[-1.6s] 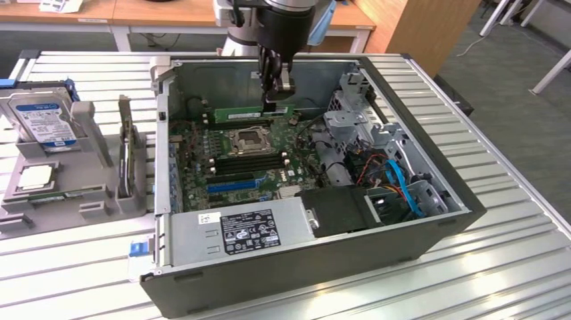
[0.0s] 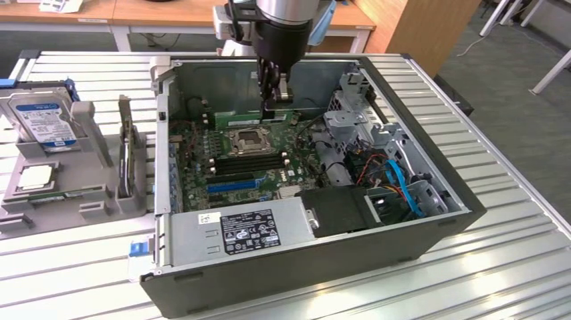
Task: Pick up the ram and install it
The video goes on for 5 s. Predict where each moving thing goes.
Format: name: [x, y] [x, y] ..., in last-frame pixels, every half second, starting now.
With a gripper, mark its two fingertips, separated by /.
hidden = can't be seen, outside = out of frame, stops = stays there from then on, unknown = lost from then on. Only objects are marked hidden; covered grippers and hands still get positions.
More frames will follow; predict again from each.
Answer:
green RAM stick: [253, 121] [253, 124] [253, 128] [252, 131] [252, 135] [252, 138] [251, 141] [251, 144] stops
black robot gripper: [269, 118]/[268, 115] [268, 122]/[267, 118] [267, 126]/[266, 122] [267, 130]/[266, 126] [267, 133]/[266, 129] [266, 136]/[265, 132] [265, 139]/[264, 136] [265, 142]/[264, 138] stops

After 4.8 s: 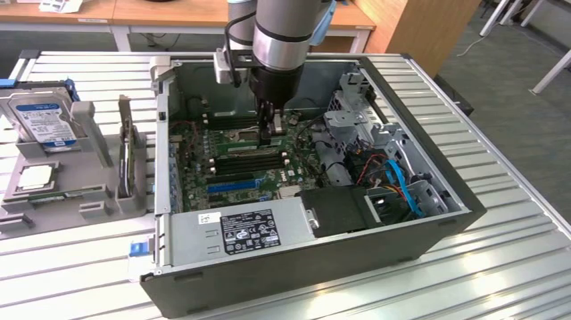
green RAM stick: [251, 147] [251, 147] [251, 148] [251, 149] [252, 149] [251, 151] [251, 154] [251, 156] stops
black robot gripper: [265, 145]/[264, 141] [265, 145]/[264, 142] [265, 146]/[265, 142] [266, 146]/[265, 143] [266, 147]/[265, 143] [265, 149]/[264, 146] [265, 152]/[264, 148] [264, 154]/[263, 150] stops

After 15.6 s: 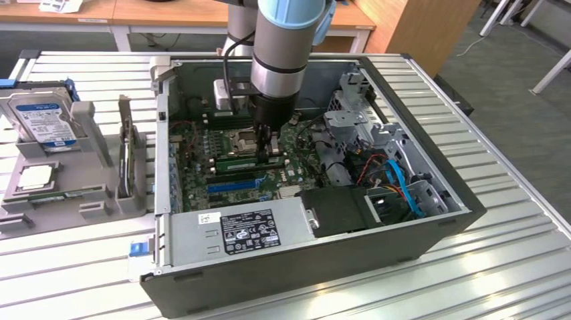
black robot gripper: [263, 163]/[262, 159] [263, 164]/[262, 158] [264, 163]/[262, 156] [264, 161]/[262, 153] [265, 154]/[263, 146] [266, 147]/[264, 139] [267, 140]/[265, 132] [268, 133]/[266, 125] [269, 127]/[267, 119] [270, 122]/[268, 114] [270, 118]/[268, 110]

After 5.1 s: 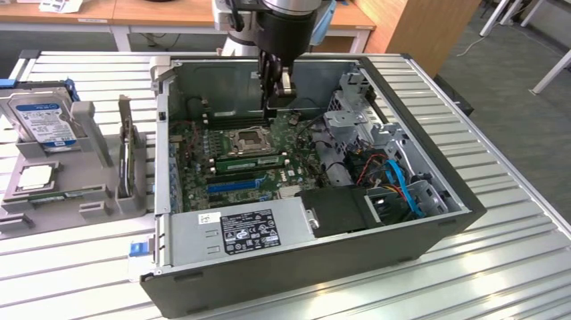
black robot gripper: [270, 117]/[269, 109] [270, 117]/[269, 109] [270, 117]/[269, 109] [270, 117]/[269, 110] [269, 115]/[269, 112] [272, 115]/[272, 112] [278, 114]/[277, 112] [285, 114]/[284, 111] [290, 113]/[289, 111] stops

